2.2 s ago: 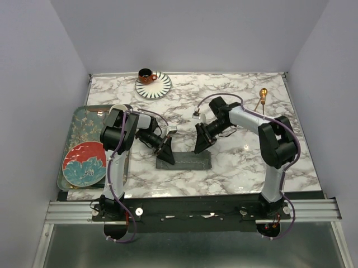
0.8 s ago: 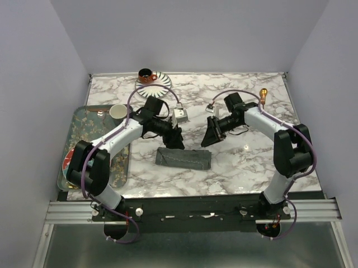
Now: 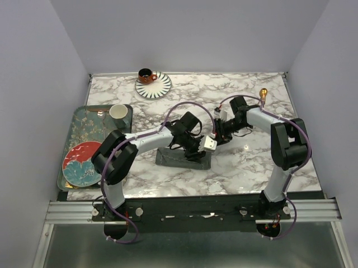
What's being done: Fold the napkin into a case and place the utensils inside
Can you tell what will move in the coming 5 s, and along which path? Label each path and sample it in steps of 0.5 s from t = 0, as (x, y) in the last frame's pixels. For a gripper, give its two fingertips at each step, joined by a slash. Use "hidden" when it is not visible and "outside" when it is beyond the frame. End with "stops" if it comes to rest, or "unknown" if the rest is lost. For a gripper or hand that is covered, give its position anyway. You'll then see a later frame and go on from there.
robot's left gripper: (204, 156)/(202, 163) (203, 158)/(203, 158) (202, 151)/(202, 151) (200, 150)/(200, 150) (199, 142)/(200, 150) (202, 142)/(203, 149) (202, 147)/(202, 150) (203, 149)/(203, 150) (202, 152)/(202, 152) (202, 152)/(202, 152) (201, 156)/(201, 156)
robot's right gripper: (208, 145)/(211, 146) (207, 148)/(211, 150) (206, 150)/(210, 152) (206, 153)/(208, 153) (207, 153)/(207, 153) (207, 153)/(207, 153) (207, 153)/(207, 153) (207, 153)/(207, 153) (207, 151)/(208, 151) (207, 145)/(208, 145) (202, 150)/(204, 150)

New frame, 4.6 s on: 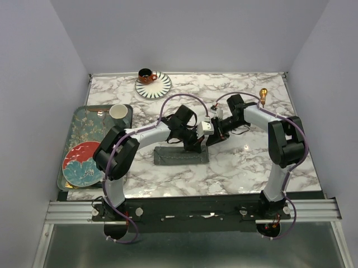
robot's left gripper: (201, 152)/(201, 152) (201, 157)/(201, 157) (197, 160)/(197, 160) (193, 158)/(193, 158) (193, 158)/(193, 158) (192, 158)/(192, 158) stops
robot's right gripper: (206, 144)/(207, 145) (202, 151)/(203, 151) (202, 154)/(203, 154) (201, 153)/(203, 152) (199, 150)/(201, 149) (200, 152)/(203, 149) (196, 151)/(198, 148) (198, 151)/(200, 148) (198, 153)/(200, 150) (198, 154)/(200, 151) (200, 149)/(200, 149)

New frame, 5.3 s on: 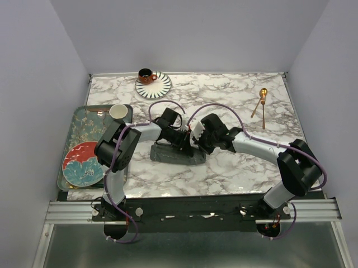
dark gray folded napkin: (178, 154) (177, 153) (178, 151) (180, 149) (180, 149) (181, 149) (182, 148) (183, 148) stops
robot's left gripper: (193, 155)/(193, 155) (194, 150)/(194, 150) (196, 146)/(196, 146) (188, 144)/(190, 145) (197, 149)/(197, 149) (200, 150)/(200, 150) (196, 146)/(196, 146) (202, 150)/(202, 150) (190, 139)/(194, 138) (165, 129)/(170, 129) (157, 132)/(161, 136)
robot's right gripper: (200, 149)/(200, 149) (200, 149)/(200, 149) (200, 149)/(200, 149) (202, 148)/(202, 148) (202, 148)/(202, 148) (201, 149)/(201, 149) (202, 150)/(202, 150) (202, 150)/(202, 150) (203, 150)/(203, 150) (205, 154)/(205, 154) (206, 157)/(206, 150)

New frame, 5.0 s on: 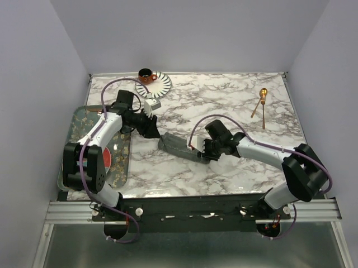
robot's left gripper: (157, 132)/(161, 136) (164, 138)/(165, 144) (178, 144)/(177, 149) (183, 144)/(182, 149) (184, 148)/(184, 150) (185, 151)/(185, 151) (187, 148)/(187, 148) (187, 146)/(187, 149) (178, 124)/(179, 129) (172, 126)/(174, 130) (170, 126)/(173, 130)
robot's right gripper: (206, 157)/(206, 150) (197, 135)/(201, 128) (183, 135)/(187, 132) (184, 138)/(187, 135) (185, 143)/(186, 142) (186, 145)/(186, 144) (186, 146)/(186, 146) (190, 139)/(194, 136) (192, 147)/(198, 142) (188, 153)/(192, 147) (188, 153)/(192, 147)

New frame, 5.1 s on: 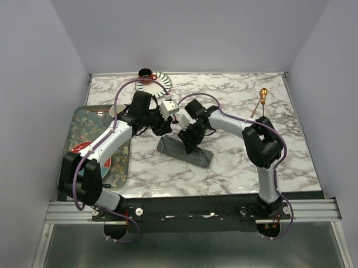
dark gray folded napkin: (185, 151) (185, 150) (188, 146) (193, 129) (191, 131) (188, 139) (185, 145) (184, 146) stops
robot's left gripper: (169, 126)/(172, 130) (163, 123)/(166, 127) (161, 124)/(164, 128) (157, 122)/(160, 126) (154, 122)/(158, 125) (152, 123)/(156, 127) (151, 125)/(154, 128) (157, 132)/(159, 133) (165, 139)/(166, 140) (164, 140)/(166, 142) (157, 138)/(159, 140)
robot's right gripper: (188, 153)/(191, 147) (189, 149)/(190, 149) (192, 144)/(192, 144) (197, 126)/(197, 126) (195, 128)/(195, 128) (190, 137)/(190, 137) (185, 156)/(188, 144) (191, 148)/(195, 138) (200, 156)/(202, 150) (196, 165)/(197, 158) (201, 150)/(205, 141)

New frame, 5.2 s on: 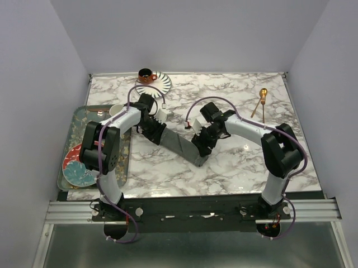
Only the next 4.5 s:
dark gray folded napkin: (182, 146) (188, 148) stops
robot's left gripper: (157, 142)/(159, 144) (173, 134)/(175, 136) (171, 122)/(174, 124) (189, 123)/(190, 123) (191, 128)/(193, 128) (193, 128)/(195, 127) (189, 113)/(194, 115) (169, 98)/(176, 101) (166, 107)/(173, 109) (165, 109)/(171, 111)
robot's right gripper: (201, 156)/(204, 148) (196, 170)/(201, 160) (202, 155)/(205, 151) (199, 162)/(204, 159) (199, 166)/(201, 165) (195, 171)/(198, 169) (212, 132)/(219, 129) (257, 105)/(267, 106) (262, 110)/(269, 111) (263, 109)/(266, 109)

